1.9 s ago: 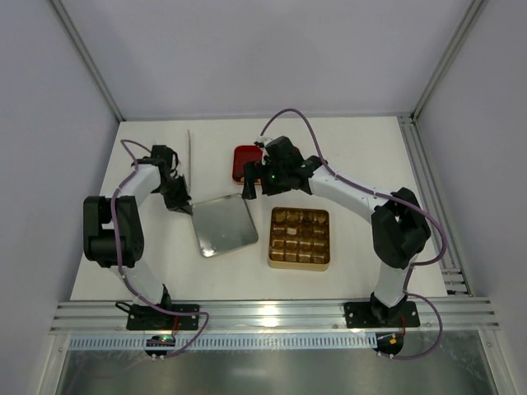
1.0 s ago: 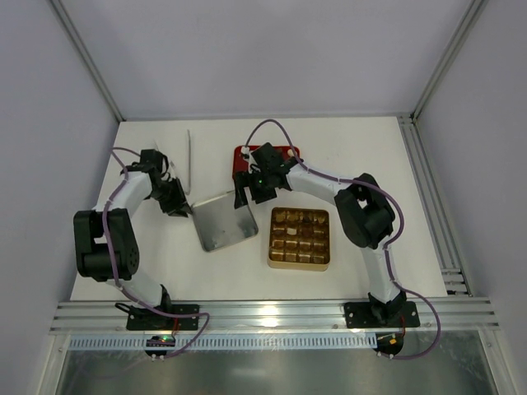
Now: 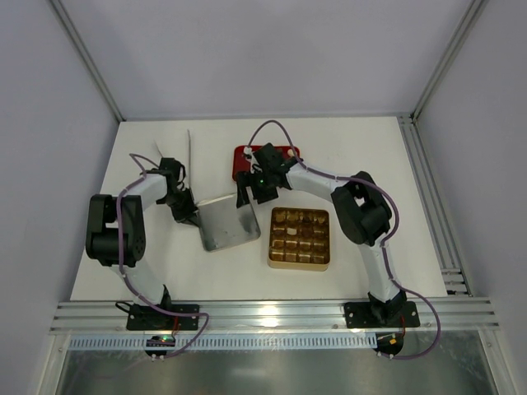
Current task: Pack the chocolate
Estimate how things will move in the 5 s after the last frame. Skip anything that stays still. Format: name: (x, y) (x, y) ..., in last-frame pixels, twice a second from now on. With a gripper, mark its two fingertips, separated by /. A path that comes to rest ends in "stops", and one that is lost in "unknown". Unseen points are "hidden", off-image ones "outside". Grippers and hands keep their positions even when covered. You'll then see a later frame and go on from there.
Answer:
yellow bear-print tin lid with silver underside: (228, 222) (228, 218) (227, 215) (227, 212) (227, 209) (227, 197) (236, 193) (251, 180) (267, 167) (273, 156) (275, 157)
robot's left gripper: (199, 224)/(200, 224) (199, 217)/(199, 217) (198, 215)/(199, 215) (199, 212)/(199, 212) (198, 209)/(198, 209) (198, 203)/(198, 203) (208, 199)/(208, 198) (194, 178)/(212, 173) (241, 176)/(262, 194) (268, 183)/(282, 203) (276, 171)/(286, 186)
robot's right gripper: (238, 207)/(258, 203) (239, 203)/(258, 200) (239, 205)/(256, 203) (236, 204)/(252, 204) (243, 207)/(248, 209) (239, 192)/(242, 193) (242, 190)/(243, 191) (257, 179)/(258, 180) (275, 165)/(276, 166) (281, 152)/(283, 153) (286, 156)/(288, 157)

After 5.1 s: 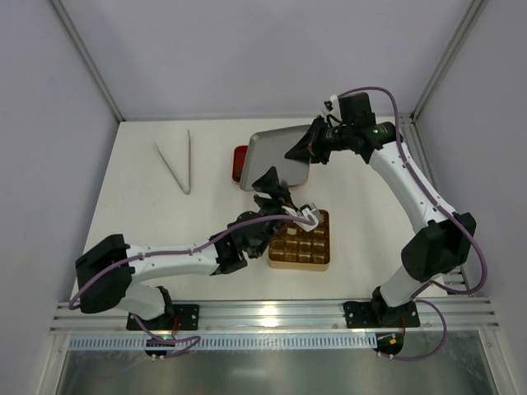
yellow bear-print tin lid with silver underside: (276, 158) (275, 163) (276, 159) (275, 159) (282, 178) (298, 212) (301, 222) (300, 229) (299, 231) (296, 233) (294, 232)
robot's left gripper: (276, 168)/(286, 182) (284, 169)/(287, 173) (288, 165)/(289, 167) (292, 159)/(294, 161) (279, 157)/(280, 157) (293, 200)/(294, 199) (297, 207)/(298, 206) (297, 214)/(298, 213) (291, 220)/(295, 216) (281, 227)/(288, 222) (277, 227)/(287, 222)
robot's right gripper: (286, 156)/(287, 158) (285, 162)/(286, 164) (279, 151)/(294, 166) (318, 119)/(336, 136) (348, 140)/(371, 153) (334, 187)/(357, 197) (328, 203)/(350, 213) (323, 208)/(344, 217) (319, 208)/(340, 217) stops

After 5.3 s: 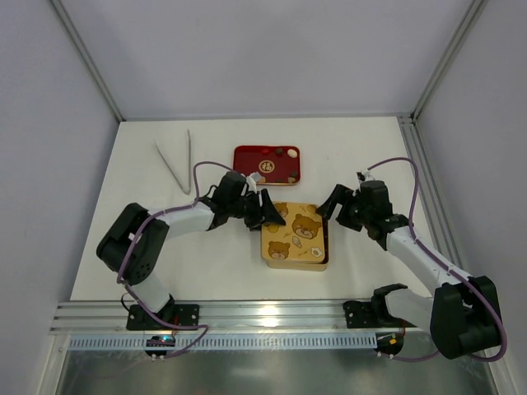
yellow bear-print tin lid with silver underside: (293, 232) (289, 232) (289, 232) (290, 234) (290, 237) (289, 242) (288, 241) (287, 238) (286, 236) stops
gold chocolate tin with compartments: (297, 239) (294, 239) (294, 239) (294, 239) (294, 239) (293, 239) (292, 239) (290, 238) (288, 237) stops
robot's left gripper: (275, 227)/(284, 223) (270, 228)/(281, 223) (266, 228)/(276, 223) (262, 231)/(272, 227) (261, 233)/(272, 229) (263, 228)/(273, 225) (265, 221)/(275, 217) (264, 217)/(275, 212) (263, 212)/(274, 207) (264, 211)/(275, 205) (264, 213)/(279, 205)
robot's right gripper: (317, 211)/(337, 219) (316, 213)/(336, 221) (315, 213)/(335, 221) (310, 215)/(329, 222) (308, 218)/(326, 224) (306, 219)/(324, 226) (305, 221)/(323, 227) (302, 220)/(321, 226) stops

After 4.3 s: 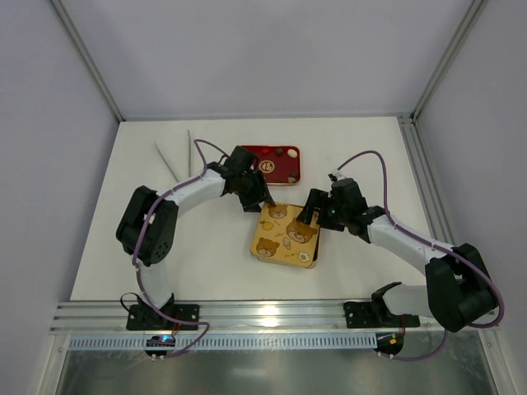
robot's left gripper: (263, 211)/(274, 206) (264, 212)/(278, 205) (260, 216)/(278, 207) (254, 212)/(272, 204) (248, 226)/(266, 220) (249, 235)/(266, 230) (253, 237)/(270, 232) (257, 235)/(274, 231) (255, 232)/(273, 228) (254, 226)/(272, 222) (255, 216)/(273, 212)

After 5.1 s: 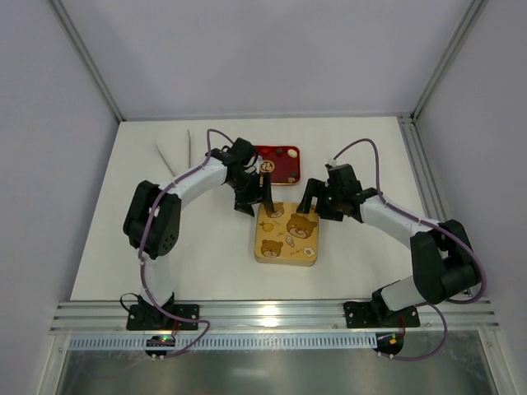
robot's left gripper: (255, 215)/(273, 211) (252, 214)/(271, 210) (246, 229)/(264, 226) (252, 230)/(269, 227) (256, 226)/(272, 222) (257, 222)/(273, 219) (257, 224)/(273, 221) (254, 223)/(272, 219) (252, 219)/(269, 215) (255, 229)/(269, 224) (252, 230)/(267, 224)
robot's right gripper: (298, 210)/(320, 216) (300, 209)/(322, 214) (305, 219)/(324, 224) (306, 220)/(319, 224) (305, 217)/(316, 220) (305, 216)/(315, 219) (303, 215)/(316, 219) (299, 211)/(315, 217) stops

